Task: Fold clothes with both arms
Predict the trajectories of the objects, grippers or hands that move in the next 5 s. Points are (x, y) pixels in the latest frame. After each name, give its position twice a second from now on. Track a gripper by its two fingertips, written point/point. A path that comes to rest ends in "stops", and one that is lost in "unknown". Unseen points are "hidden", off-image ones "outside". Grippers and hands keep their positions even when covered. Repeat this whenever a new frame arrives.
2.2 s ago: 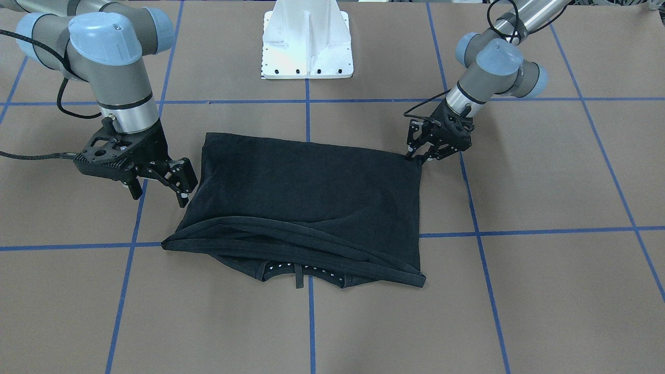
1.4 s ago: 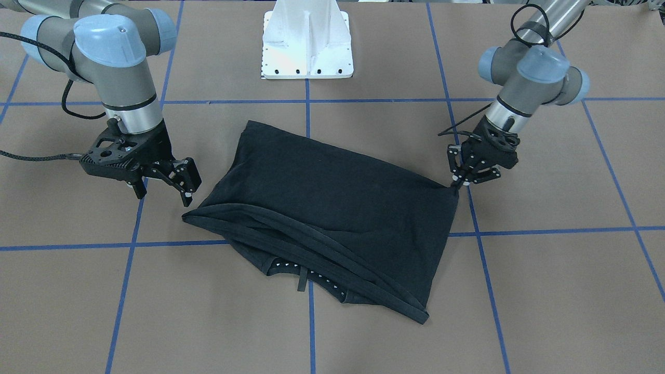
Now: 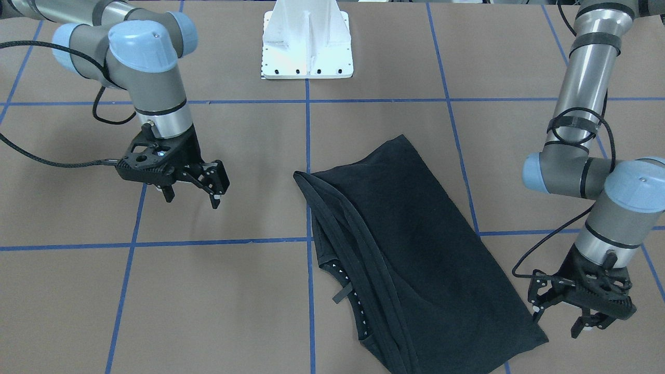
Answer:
black T-shirt: (412, 270) (412, 270) (412, 270) (412, 270) (412, 270) (411, 270) (404, 265) (397, 259) (389, 251) (377, 238) (374, 236)
robot's left gripper: (568, 333)/(537, 320) (587, 311)/(539, 288) (589, 306)/(541, 284) stops
robot's right gripper: (216, 207)/(174, 201) (289, 243)/(250, 236) (326, 244)/(295, 239) (335, 240)/(312, 236) (333, 238)/(311, 235) (331, 237)/(312, 235) (328, 234)/(326, 234) (327, 226)/(326, 226) (310, 183)/(309, 183) (304, 170)/(304, 170) (306, 168)/(289, 167)

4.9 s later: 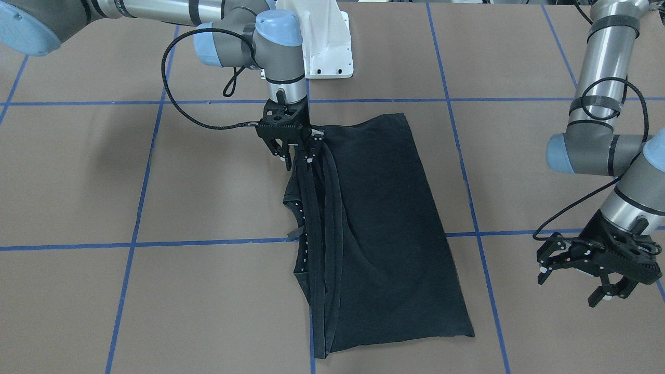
black T-shirt: (374, 236) (374, 236) (373, 236) (373, 236) (373, 236) (373, 236) (373, 236) (373, 236) (362, 228) (350, 220) (349, 219)
robot's right gripper: (305, 170)/(291, 169) (324, 159)/(286, 158) (342, 174)/(308, 176) (347, 171)/(321, 173) (335, 159)/(318, 161) (335, 152)/(320, 154) (328, 153)/(328, 153) (314, 149)/(314, 149) (263, 136)/(263, 136) (267, 136)/(248, 137) (288, 163)/(249, 164)

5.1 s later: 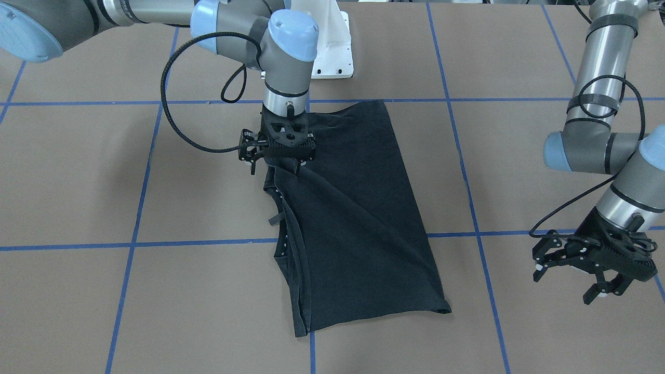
robot's left gripper: (583, 301)/(536, 279) (582, 300)/(535, 279) (581, 300)/(534, 279) (581, 300)/(534, 279) (579, 300)/(533, 279) (578, 300)/(531, 279) (576, 300)/(530, 278) (574, 299)/(528, 277) (562, 292)/(517, 272) (497, 233)/(459, 215) (430, 156)/(397, 142)
robot's right gripper: (293, 171)/(253, 172) (302, 227)/(263, 227) (298, 242)/(260, 242) (304, 236)/(267, 236) (306, 233)/(269, 234) (300, 235)/(264, 236) (285, 245)/(247, 246) (257, 254)/(217, 254) (263, 244)/(219, 245) (243, 198)/(197, 200) (240, 159)/(199, 163)

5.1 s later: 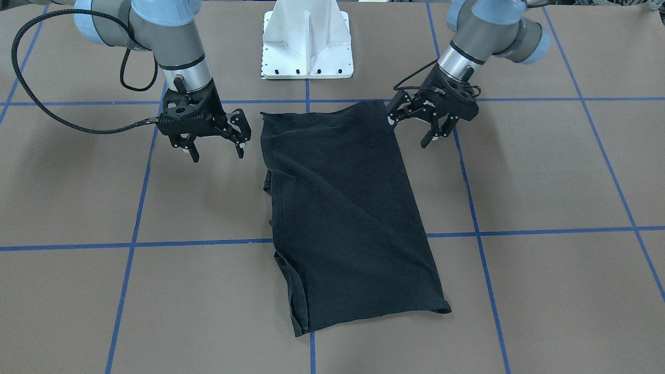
robot's left gripper: (422, 147)/(389, 135) (401, 123)/(370, 116) (399, 118)/(369, 113) (401, 115)/(371, 111) (396, 110)/(368, 105) (392, 109)/(369, 105) (390, 109)/(369, 106) (381, 109)/(375, 108) stops
robot's right gripper: (240, 157)/(200, 161) (243, 153)/(204, 157) (243, 153)/(204, 157) (243, 153)/(204, 157) (243, 153)/(204, 157) (244, 153)/(205, 157) (244, 152)/(206, 157) (245, 153)/(206, 157) (252, 150)/(214, 154) (277, 160)/(241, 161) (281, 182)/(249, 181)

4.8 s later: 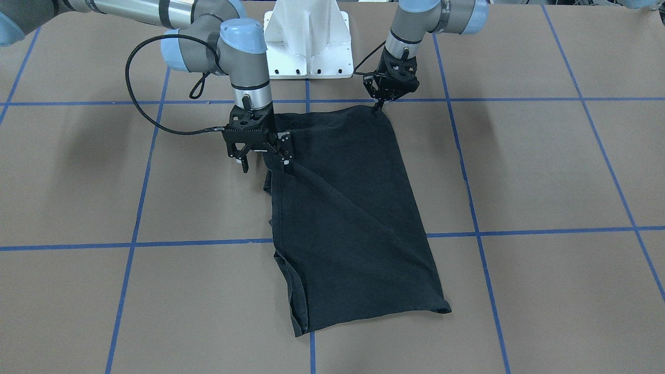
black T-shirt: (349, 219) (349, 219) (348, 219) (348, 218) (344, 214) (326, 192) (324, 194) (322, 195) (320, 202) (318, 219) (316, 234)
robot's left gripper: (379, 109)/(378, 109) (379, 109)/(378, 109) (378, 109)/(378, 109) (378, 109)/(378, 109) (377, 106)/(376, 106) (371, 81)/(370, 81) (373, 62)/(372, 61) (375, 94)/(374, 94) (390, 135)/(389, 135) (377, 191)/(376, 191) (373, 257)/(372, 257)
robot's right gripper: (282, 174)/(248, 173) (280, 190)/(254, 189) (282, 191)/(264, 191) (275, 191)/(272, 191) (276, 177)/(272, 177) (270, 143)/(267, 143) (269, 136)/(266, 137) (261, 148)/(257, 149) (263, 166)/(259, 167) (261, 189)/(258, 189) (265, 211)/(261, 211)

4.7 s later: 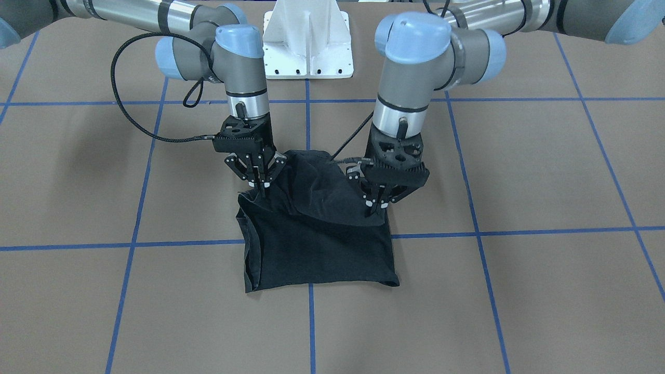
black T-shirt: (317, 225) (316, 239) (316, 245) (316, 246) (316, 247) (316, 247) (316, 247) (312, 253) (306, 263) (301, 272) (298, 275)
robot's left gripper: (374, 216)/(373, 216) (377, 275)/(377, 275) (388, 292)/(387, 292) (418, 302)/(391, 298) (500, 282)/(454, 266) (512, 277)/(466, 260) stops
robot's right gripper: (264, 197)/(260, 197) (263, 216)/(259, 216) (254, 226)/(250, 226) (259, 233)/(234, 230) (293, 215)/(252, 211) (316, 188)/(280, 182) (316, 190)/(294, 186) (298, 208)/(298, 207) (256, 256)/(256, 256) (214, 317)/(214, 317) (245, 323)/(220, 318)

